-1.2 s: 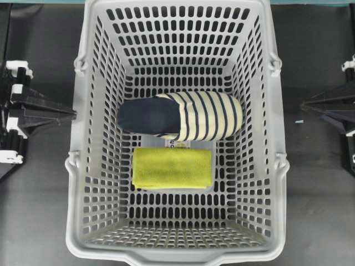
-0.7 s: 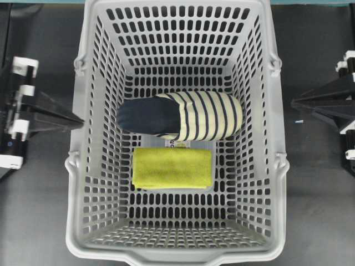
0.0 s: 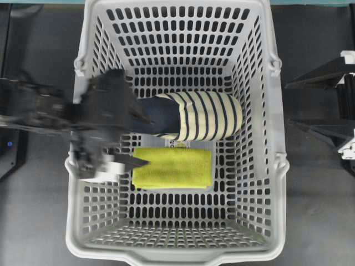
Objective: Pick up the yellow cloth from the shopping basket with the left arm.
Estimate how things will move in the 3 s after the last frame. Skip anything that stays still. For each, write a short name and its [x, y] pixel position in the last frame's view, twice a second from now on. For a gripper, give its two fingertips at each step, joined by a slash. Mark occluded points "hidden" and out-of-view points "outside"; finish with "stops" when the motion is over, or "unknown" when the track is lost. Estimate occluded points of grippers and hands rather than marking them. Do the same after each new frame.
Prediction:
yellow cloth: [172, 168] [172, 168] [168, 165] [162, 162] [158, 157] [162, 149] [168, 144]
robot's left gripper: [163, 119]/[156, 166] [195, 153]/[187, 193] [184, 160]/[177, 193] [180, 170]/[179, 178] [185, 149]/[183, 160] [187, 144]/[185, 155] [196, 137]/[194, 149]
robot's right gripper: [296, 141]/[294, 95] [297, 141]/[294, 95] [299, 141]/[297, 95] [302, 139]/[300, 96] [307, 138]/[305, 94] stops

